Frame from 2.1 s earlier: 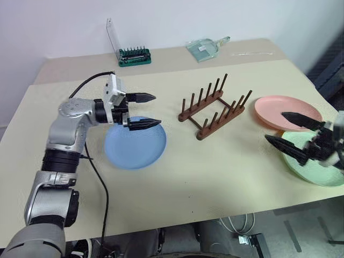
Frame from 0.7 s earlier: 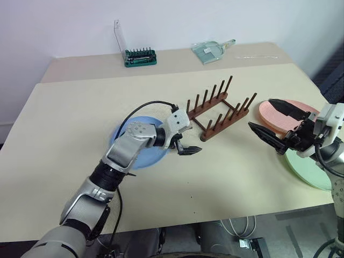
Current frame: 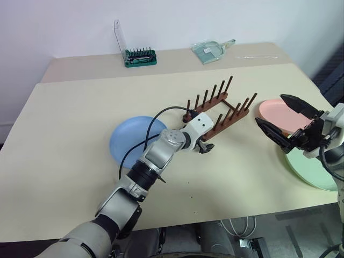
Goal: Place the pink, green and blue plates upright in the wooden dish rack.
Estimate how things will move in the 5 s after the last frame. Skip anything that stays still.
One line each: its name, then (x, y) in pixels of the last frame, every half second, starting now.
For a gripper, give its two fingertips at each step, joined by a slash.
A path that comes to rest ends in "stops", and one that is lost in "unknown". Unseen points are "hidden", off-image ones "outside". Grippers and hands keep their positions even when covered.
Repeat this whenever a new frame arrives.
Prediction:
wooden dish rack: (220, 110) (225, 113) (230, 118) (235, 122) (235, 130) (233, 128) (233, 128) (231, 125) (228, 119) (225, 112) (224, 109)
left gripper: (205, 129)/(214, 145) (207, 131)/(214, 145) (207, 135)/(212, 146) (207, 138)/(210, 147) (206, 142)/(209, 155) (199, 120)/(205, 133) (201, 130)/(202, 132) (204, 151)/(206, 153) (206, 141)/(208, 143) (203, 133)/(204, 135) (203, 130)/(205, 134)
right gripper: (280, 95)/(255, 118) (282, 100)/(258, 124) (285, 108)/(262, 132) (288, 116)/(267, 140) (281, 115)/(261, 140) (270, 123)/(258, 139) (255, 141)/(253, 143) (246, 145)/(245, 147) (246, 134)/(244, 136) (241, 127)/(239, 129) (244, 123)/(241, 127)

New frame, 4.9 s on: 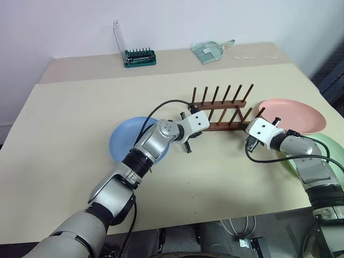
pink plate: (292, 117) (292, 117) (292, 117) (293, 116) (304, 111) (300, 51) (279, 56) (275, 68) (272, 76) (275, 64) (274, 72)
left gripper: (201, 131)/(203, 133) (212, 127)/(217, 137) (205, 97)/(212, 122) (196, 95)/(203, 119) (194, 93)/(202, 117) (194, 89)/(203, 112) stops
right gripper: (240, 124)/(239, 126) (259, 118)/(249, 132) (290, 119)/(274, 126) (283, 119)/(272, 128) (284, 117)/(282, 119) (307, 38)/(304, 37) (297, 38)/(295, 35) (291, 49)/(289, 47) (286, 56)/(284, 54) (289, 40)/(287, 38) (287, 47)/(285, 45)

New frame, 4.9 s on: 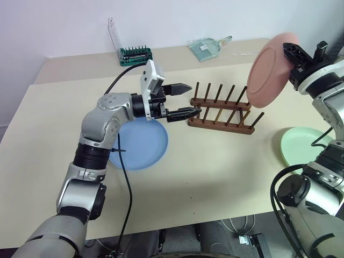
pink plate: (273, 70) (280, 78) (282, 72) (278, 82) (277, 82) (267, 98) (264, 98) (255, 93) (252, 88) stops
left gripper: (192, 88)/(202, 110) (192, 89)/(202, 110) (192, 90)/(201, 111) (191, 89)/(200, 111) (191, 89)/(201, 111) (191, 90)/(201, 111) (191, 90)/(201, 111) (190, 89)/(200, 111) (189, 89)/(199, 110) (190, 88)/(200, 110) (189, 98)/(196, 123)
right gripper: (285, 45)/(283, 43) (296, 55)/(293, 53) (297, 49)/(295, 47) (292, 56)/(290, 54) (292, 55)/(290, 52) (279, 74)/(277, 72) (275, 76)/(272, 74) (263, 73)/(261, 71) (258, 68)/(254, 67) (275, 54)/(270, 52) (313, 67)/(292, 69)

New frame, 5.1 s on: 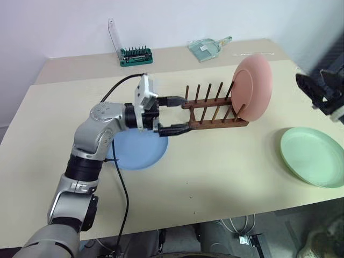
green plate: (318, 159) (322, 150) (326, 138) (331, 127) (308, 59) (267, 23) (244, 45) (239, 62) (237, 69) (236, 72) (234, 81)
left gripper: (189, 101)/(195, 127) (188, 110)/(192, 138) (188, 111)/(192, 140) (189, 113)/(192, 142) (188, 110)/(193, 138) (187, 107)/(193, 135) stops
right gripper: (321, 71)/(296, 74) (312, 106)/(293, 113) (310, 115)/(299, 119) (309, 124)/(306, 126) (318, 53)/(316, 53) (311, 1)/(309, 0) (269, 33)/(267, 31) (259, 53)/(256, 51) (254, 61)/(252, 59) (252, 63)/(250, 61) (249, 73)/(247, 70)

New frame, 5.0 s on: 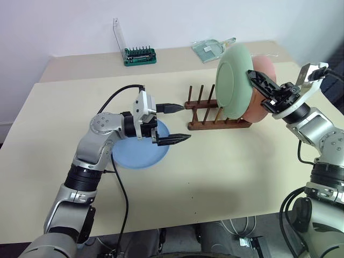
green plate: (234, 81) (230, 90) (230, 90) (228, 90) (226, 90) stops
blue plate: (138, 142) (138, 142) (138, 142) (138, 142) (138, 143) (137, 136) (144, 104) (150, 71) (168, 37) (184, 34) (197, 34)
left gripper: (186, 108)/(191, 135) (187, 108)/(192, 135) (187, 108)/(192, 135) (153, 101)/(163, 122) (104, 117)/(116, 127) (117, 127)/(119, 130) (119, 106)/(122, 106) (121, 84)/(124, 82) (136, 61)/(138, 58) (149, 62)/(151, 58) (156, 55)/(158, 49)
right gripper: (249, 73)/(247, 70) (251, 68)/(248, 74) (263, 60)/(259, 59) (239, 101)/(232, 127) (227, 111)/(221, 143) (224, 107)/(217, 139) (218, 97)/(207, 130) (211, 87)/(197, 121) (188, 77)/(184, 106) (183, 74)/(185, 95) (183, 81)/(185, 88)

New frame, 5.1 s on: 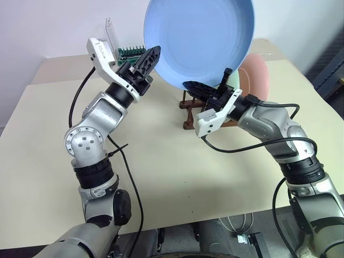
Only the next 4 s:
blue plate: (199, 34) (223, 13) (241, 12) (212, 46) (210, 59) (208, 72) (202, 84) (198, 89) (197, 90)
left gripper: (157, 53)/(160, 46) (115, 44)/(121, 36) (119, 62)/(135, 76) (126, 67)/(141, 85) stops
right gripper: (183, 83)/(185, 87) (204, 50)/(206, 54) (242, 3)/(246, 4) (226, 17)/(229, 19) (222, 31)/(225, 34) (217, 48)/(220, 50) (207, 60)/(210, 62) (205, 54)/(213, 55) (211, 40)/(219, 42)

